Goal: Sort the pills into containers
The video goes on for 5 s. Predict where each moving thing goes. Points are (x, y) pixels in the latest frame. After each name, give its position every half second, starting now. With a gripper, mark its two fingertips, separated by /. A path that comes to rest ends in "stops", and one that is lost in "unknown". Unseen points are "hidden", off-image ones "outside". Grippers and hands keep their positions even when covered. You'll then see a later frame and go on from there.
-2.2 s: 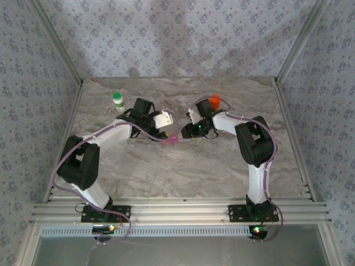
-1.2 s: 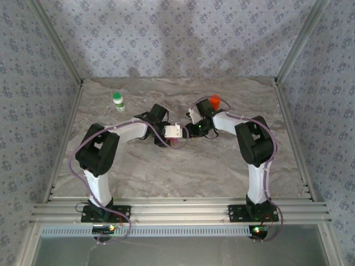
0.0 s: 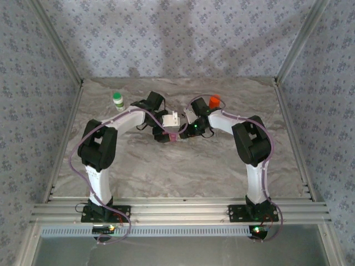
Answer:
robot's left gripper: (168, 123)/(169, 139) (170, 127)/(169, 141) (169, 131)/(169, 140) (168, 132)/(168, 138) (169, 124)/(170, 132) (169, 117)/(170, 124) (169, 115)/(172, 123) (121, 77)/(142, 78) (95, 97)/(110, 87) (103, 93)/(118, 84) (114, 97)/(124, 94)
robot's right gripper: (181, 137)/(187, 136) (181, 137)/(187, 136) (181, 138)/(187, 136) (180, 137)/(187, 136) (180, 138)/(186, 136) (180, 138)/(186, 136) (180, 138)/(186, 136) (187, 131)/(195, 129) (177, 122)/(186, 116) (178, 128)/(186, 122) (177, 131)/(185, 125)

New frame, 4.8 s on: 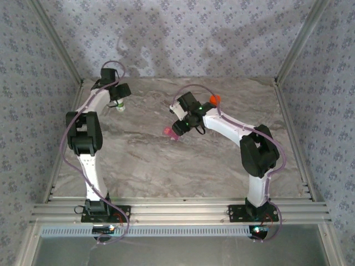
white pill bottle with green cap: (118, 102) (120, 109) (123, 116) (122, 116) (122, 116) hidden (122, 116) (125, 119) (140, 131) (159, 143) (162, 147)
robot's left gripper: (112, 97)/(125, 92) (116, 97)/(123, 95) (118, 101)/(127, 99) (155, 122)/(164, 122) (160, 126)/(169, 127) (111, 118)/(130, 111) (111, 114)/(128, 107) (117, 113)/(125, 111) (136, 118)/(143, 118) (166, 137)/(173, 139) (155, 133)/(175, 136)
robot's right gripper: (177, 130)/(185, 124) (177, 132)/(185, 126) (179, 123)/(188, 117) (187, 126)/(196, 121) (195, 132)/(205, 127) (193, 134)/(203, 129) (189, 135)/(198, 131) (188, 136)/(197, 131) (188, 135)/(198, 130) (198, 132)/(208, 129) (197, 135)/(208, 131)

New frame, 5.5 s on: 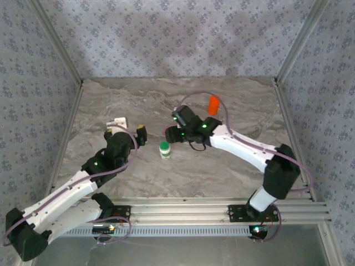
white pill bottle with green cap: (165, 151) (165, 151) (165, 151) (165, 148) (174, 141) (180, 149) (177, 156) (175, 156) (175, 155) (176, 153) (177, 152)
robot's left gripper: (118, 129)/(140, 126) (108, 138)/(130, 135) (103, 140)/(124, 137) (103, 141)/(125, 137) (137, 139)/(155, 149) (166, 146)/(173, 168) (178, 151)/(181, 167) (180, 149)/(182, 164) (180, 151)/(182, 162) (177, 149)/(180, 160) (177, 148)/(180, 159)
robot's right gripper: (169, 136)/(182, 133) (158, 140)/(173, 140) (159, 148)/(173, 148) (163, 152)/(172, 151) (173, 134)/(179, 126) (184, 155)/(179, 144) (184, 162)/(176, 152) (184, 159)/(177, 149) (182, 161)/(176, 150) (182, 159)/(175, 142) (180, 158)/(174, 143)

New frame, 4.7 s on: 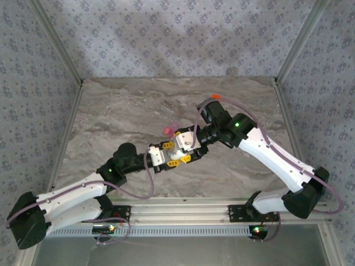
white pill bottle with green cap: (177, 152) (176, 152) (176, 150) (175, 150) (174, 151) (168, 137) (161, 122) (165, 115) (168, 112) (172, 113) (177, 116)
robot's left gripper: (177, 148)/(180, 159) (177, 148)/(180, 159) (175, 146)/(181, 165) (176, 145)/(181, 163) (177, 147)/(181, 161) (176, 145)/(181, 156) (162, 122)/(169, 130) (165, 113)/(173, 120) (168, 109)/(176, 116) (170, 112)/(178, 118) (173, 116)/(180, 123)
robot's right gripper: (181, 158)/(175, 142) (179, 156)/(176, 147) (180, 156)/(177, 144) (177, 155)/(174, 143) (175, 157)/(171, 146) (175, 157)/(171, 142) (173, 118)/(179, 105) (166, 94)/(177, 95) (166, 96)/(174, 100) (171, 98)/(177, 101) (176, 101)/(182, 102)

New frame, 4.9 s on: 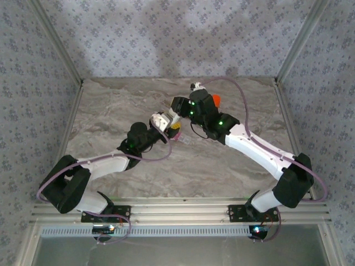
white pill bottle with green cap: (175, 115) (183, 120) (183, 120) (181, 119) (178, 118) (177, 118) (177, 118) (177, 119) (172, 120) (169, 120) (165, 126)
robot's left gripper: (172, 116)/(180, 123) (180, 120)/(187, 128) (179, 119)/(186, 127) (178, 118)/(185, 126) (176, 121)/(183, 129) (174, 118)/(181, 126) (175, 119)/(182, 127) (174, 121)/(181, 128) (170, 121)/(177, 128) (164, 122)/(172, 128) (159, 133)/(167, 138)
robot's right gripper: (175, 101)/(181, 102) (177, 98)/(179, 98) (169, 103)/(176, 102) (170, 106)/(179, 105) (191, 100)/(200, 100) (191, 108)/(199, 108) (179, 104)/(187, 104) (176, 108)/(185, 108) (178, 108)/(186, 108) (187, 108)/(196, 108) (198, 122)/(207, 123)

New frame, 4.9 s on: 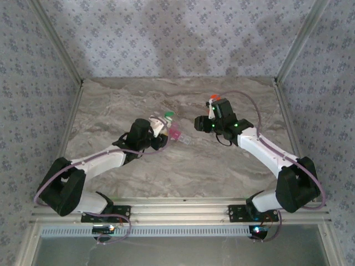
white pill bottle with green cap: (165, 125) (164, 131) (165, 132) (166, 131) (167, 131) (167, 130) (168, 131) hidden hidden hidden hidden
robot's left gripper: (160, 130)/(168, 135) (158, 137)/(166, 142) (159, 137)/(166, 142) (157, 136)/(164, 142) (156, 136)/(163, 143) (156, 135)/(161, 141) (155, 136)/(160, 143) (154, 133)/(159, 141) (156, 129)/(160, 137) (156, 128)/(159, 137) (155, 129)/(157, 138)

